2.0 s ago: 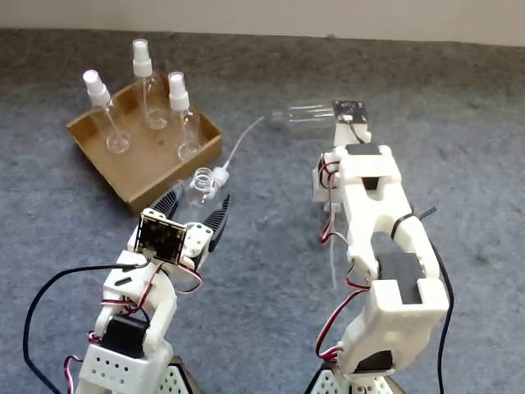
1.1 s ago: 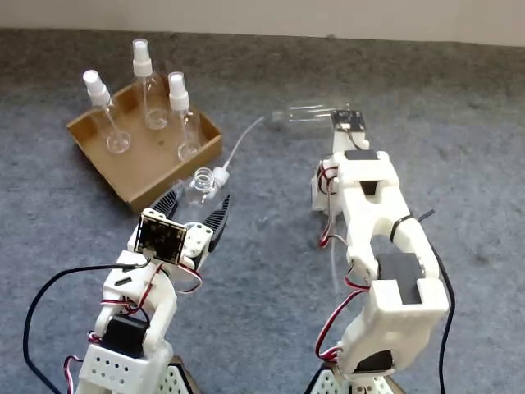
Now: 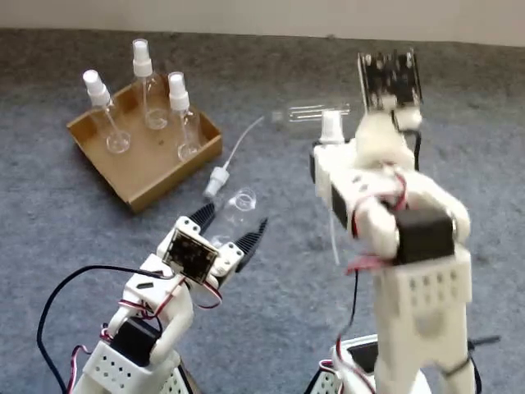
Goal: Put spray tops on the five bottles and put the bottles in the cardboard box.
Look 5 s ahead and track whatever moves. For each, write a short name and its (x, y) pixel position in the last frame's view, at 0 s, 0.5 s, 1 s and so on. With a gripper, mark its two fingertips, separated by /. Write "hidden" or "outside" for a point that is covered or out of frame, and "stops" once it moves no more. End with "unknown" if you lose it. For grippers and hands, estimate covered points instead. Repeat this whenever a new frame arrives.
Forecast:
clear plastic bottle: (231, 222) (264, 256) (271, 263) (271, 263) (264, 254) (264, 253) (263, 251) (263, 250) (263, 250) (257, 249) (234, 234)
white spray top with tube: (331, 158) (340, 155) (361, 166) (349, 172) (319, 190) (293, 213) (287, 223) (286, 226) (286, 227) (278, 223) (251, 205)
left gripper: (214, 203)/(267, 218) (253, 231)/(302, 261) (261, 237)/(308, 270) (261, 237)/(308, 270) (251, 230)/(301, 260) (251, 229)/(301, 260) (249, 228)/(298, 257) (249, 227)/(298, 255) (249, 227)/(298, 255) (243, 225)/(293, 252) (218, 212)/(269, 231)
right gripper: (317, 145)/(346, 144) (323, 146)/(355, 142) (344, 159)/(378, 160) (336, 164)/(366, 167) (305, 185)/(336, 186) (281, 211)/(310, 207) (282, 223)/(321, 208) (301, 213)/(327, 203) (323, 200)/(330, 196) (300, 207)/(305, 205) (283, 213)/(287, 210)

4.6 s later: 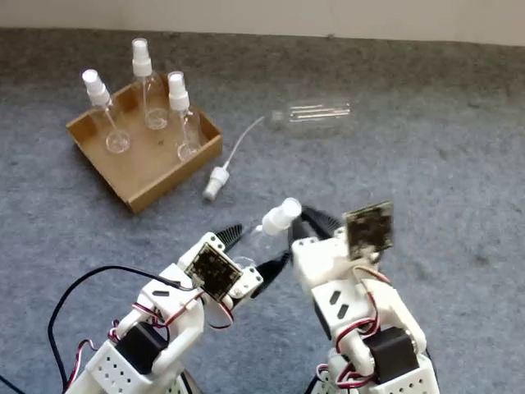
clear plastic bottle: (255, 249) (229, 230) (203, 212) (185, 192) (201, 168) (217, 144) (251, 154) (283, 169) (286, 166) (272, 158) (205, 129)
white spray top with tube: (276, 222) (244, 201) (213, 180) (191, 158) (207, 133) (223, 107) (263, 120) (299, 139) (290, 144) (276, 135) (206, 103)
left gripper: (242, 224)/(291, 251) (212, 209)/(264, 226) (182, 194)/(237, 201) (161, 176)/(219, 176) (176, 147)/(237, 151) (190, 119)/(255, 126) (228, 128)/(290, 142) (263, 142)/(322, 164) (262, 140)/(321, 162) (247, 135)/(307, 153) (178, 115)/(238, 119)
right gripper: (295, 209)/(300, 207) (279, 213)/(284, 211) (264, 218)/(268, 214) (248, 221)/(252, 217) (234, 221)/(238, 217) (219, 221)/(224, 217) (237, 213)/(241, 209) (259, 203)/(264, 199) (268, 193)/(273, 190) (271, 190)/(276, 186) (271, 189)/(276, 186)

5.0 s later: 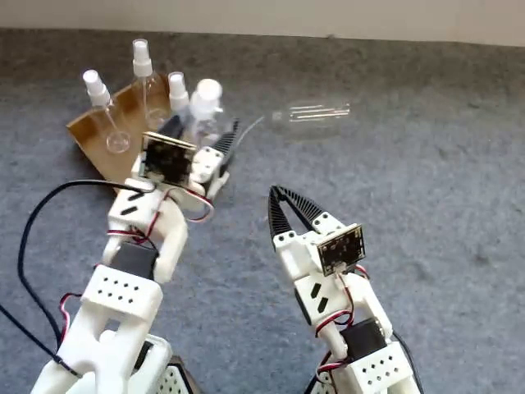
clear plastic bottle: (205, 129) (149, 141) (137, 139) (137, 134) (138, 131) (137, 130) (139, 134) (136, 128) (137, 128) (139, 130) (141, 131)
white spray top with tube: (206, 103) (146, 114) (133, 110) (132, 104) (133, 101) (131, 101) (133, 104) (130, 99) (130, 99) (133, 100) (135, 101)
left gripper: (178, 115)/(238, 119) (121, 134)/(178, 131) (110, 131)/(164, 126) (111, 124)/(162, 119) (113, 120)/(161, 116) (111, 119)/(157, 115) (113, 120)/(159, 115) (109, 115)/(158, 109) (110, 116)/(158, 109) (110, 118)/(161, 113) (110, 121)/(163, 117)

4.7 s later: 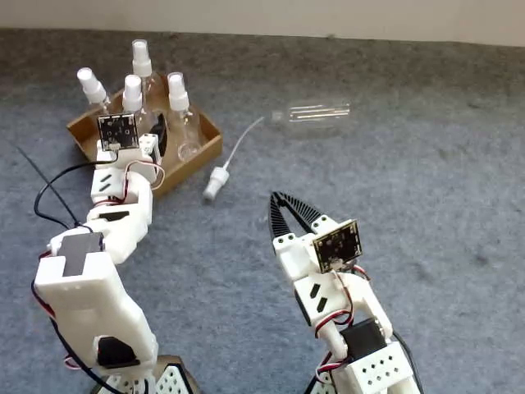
left gripper: (109, 118)/(162, 113) (111, 122)/(164, 119) (108, 131)/(164, 127) (104, 142)/(165, 137) (101, 158)/(164, 152) (102, 184)/(171, 180) (102, 211)/(178, 208) (138, 207)/(212, 216) (178, 180)/(243, 199) (216, 143)/(267, 168) (219, 144)/(263, 172)
right gripper: (271, 195)/(276, 192) (271, 195)/(276, 192) (271, 195)/(276, 192) (271, 195)/(276, 192) (271, 195)/(276, 192) (311, 192)/(316, 190) (350, 189)/(355, 188) (377, 200)/(381, 199) (386, 207)/(390, 206) stops

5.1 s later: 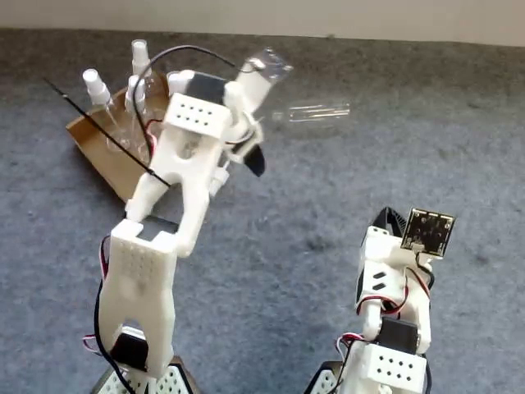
left gripper: (217, 146)/(261, 174) (214, 141)/(242, 160) (194, 167)/(217, 184) (183, 200)/(203, 214) (183, 213)/(202, 224) (184, 218)/(202, 228) (185, 224)/(203, 233) stops
right gripper: (386, 209)/(390, 208) (386, 209)/(390, 208) (384, 210)/(389, 210) (379, 222)/(384, 221) (366, 198)/(371, 197) (349, 146)/(355, 145) (332, 95)/(338, 93) (325, 87)/(332, 85) (322, 89)/(329, 88) (318, 92)/(326, 91) (310, 104)/(316, 104)

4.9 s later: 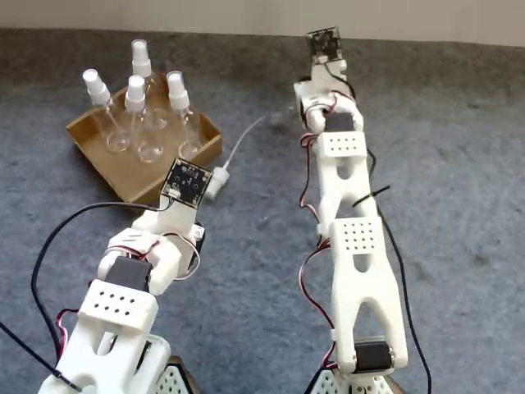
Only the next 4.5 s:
clear plastic bottle: (313, 115) (320, 145) (329, 174) (328, 164) (327, 154) (325, 150) (320, 168) (316, 175) (311, 189) (284, 239)
right gripper: (308, 98)/(315, 97) (314, 131)/(321, 130) (329, 158)/(336, 157) (341, 144)/(347, 144) (352, 131)/(359, 130) (359, 125)/(366, 125) (348, 149)/(354, 149) (342, 161)/(349, 161) (339, 177)/(346, 177) (329, 209)/(335, 209)

